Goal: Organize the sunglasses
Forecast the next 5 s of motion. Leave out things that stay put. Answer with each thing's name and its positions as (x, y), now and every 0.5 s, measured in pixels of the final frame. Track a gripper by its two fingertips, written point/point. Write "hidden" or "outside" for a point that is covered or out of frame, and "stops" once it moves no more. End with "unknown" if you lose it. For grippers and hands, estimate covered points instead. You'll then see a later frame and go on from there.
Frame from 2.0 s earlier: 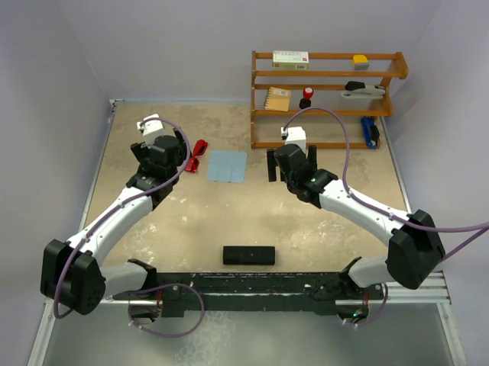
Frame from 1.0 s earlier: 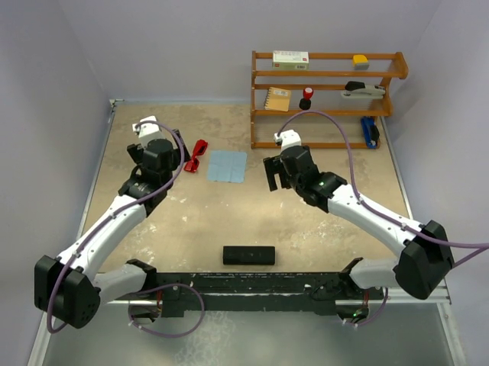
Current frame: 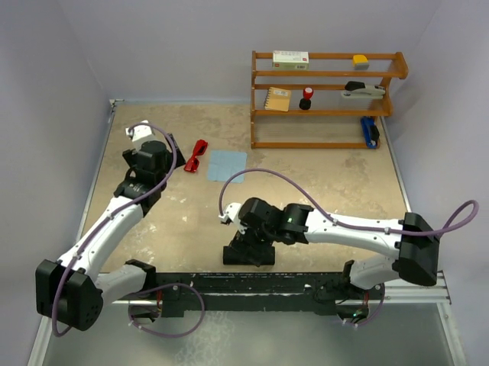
black glasses case: (249, 255) (249, 255) (248, 256) (247, 256) (258, 234) (261, 208) (265, 202) (267, 202) (271, 200) (276, 199) (278, 199)
robot's right gripper: (247, 259)/(257, 236) (246, 263)/(255, 241) (244, 266)/(252, 245) (246, 262)/(251, 250) (254, 240)/(264, 231) (257, 212)/(268, 206) (260, 205)/(275, 198) (262, 204)/(277, 195) (267, 204)/(280, 196) (276, 196)/(290, 188) (290, 187)/(305, 181)

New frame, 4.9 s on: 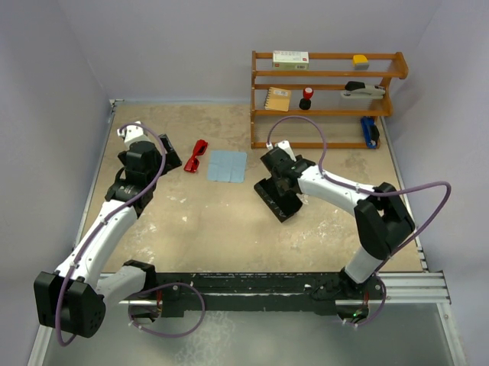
black glasses case: (278, 199) (278, 199) (278, 199) (278, 199) (275, 202) (271, 205) (274, 204) (274, 205) (266, 211) (257, 214) (254, 214)
robot's right gripper: (289, 187)/(305, 181) (291, 187)/(302, 183) (289, 197)/(289, 197) (289, 210)/(289, 210) (274, 220)/(274, 220) (245, 227)/(245, 227) (261, 214)/(261, 214) (276, 219)/(276, 219) (265, 227)/(265, 227) (245, 227)/(245, 227) (242, 224)/(242, 224)

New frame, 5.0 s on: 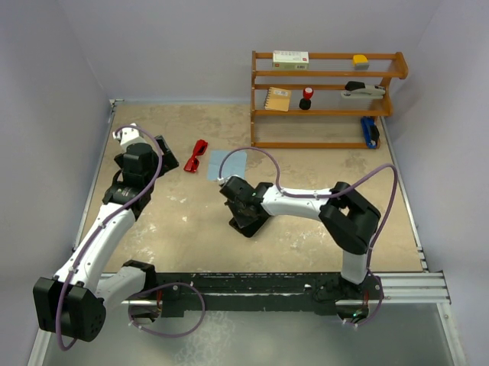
black glasses case: (254, 213) (256, 211) (269, 199) (288, 187) (292, 185) (288, 183) (281, 181) stops
robot's right gripper: (242, 222)/(242, 222) (259, 202)/(259, 202) (280, 186)/(280, 186) (305, 177)/(305, 177) (286, 185)/(286, 185) (269, 182)/(269, 182) (261, 181)/(261, 181) (262, 178)/(266, 177) (251, 168)/(258, 166) (234, 172)/(241, 170) (233, 175)/(242, 172)

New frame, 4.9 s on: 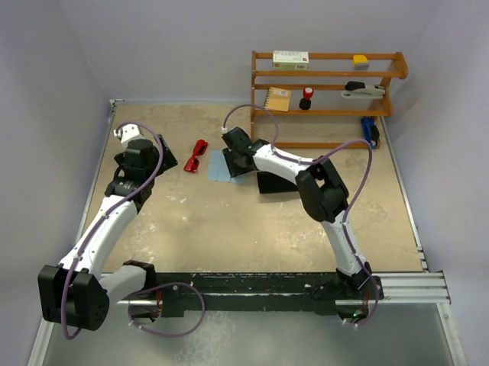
light blue cleaning cloth: (227, 166) (227, 166) (228, 169) (233, 185) (236, 212) (246, 223) (246, 224) (247, 224) (251, 222) (256, 222) (257, 223)
robot's left gripper: (144, 167)/(170, 155) (143, 167)/(169, 154) (143, 166)/(168, 154) (143, 167)/(169, 154) (143, 166)/(169, 154) (145, 166)/(171, 153) (145, 165)/(171, 153) (147, 166)/(173, 154) (147, 166)/(173, 154) (149, 166)/(175, 155) (162, 170)/(187, 160)
robot's right gripper: (233, 174)/(242, 171) (233, 175)/(238, 173) (236, 176)/(236, 176) (242, 194)/(242, 194) (245, 222)/(245, 222) (257, 233)/(261, 231) (258, 225)/(258, 225) (259, 229)/(259, 229) (266, 225)/(266, 225) (270, 222)/(270, 222) (269, 218)/(272, 217)

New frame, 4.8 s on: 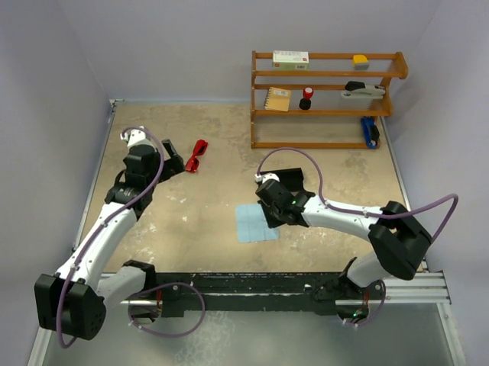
robot's left gripper: (156, 170)/(182, 159) (186, 178)/(210, 172) (211, 199)/(230, 197) (219, 209)/(236, 209) (224, 211)/(237, 211) (230, 207)/(241, 207) (233, 206)/(241, 206) (234, 206)/(240, 206) (235, 206)/(241, 206) stops
robot's right gripper: (270, 220)/(271, 220) (271, 213)/(277, 211) (275, 209)/(282, 207) (273, 209)/(280, 207) (270, 206)/(276, 204) stops

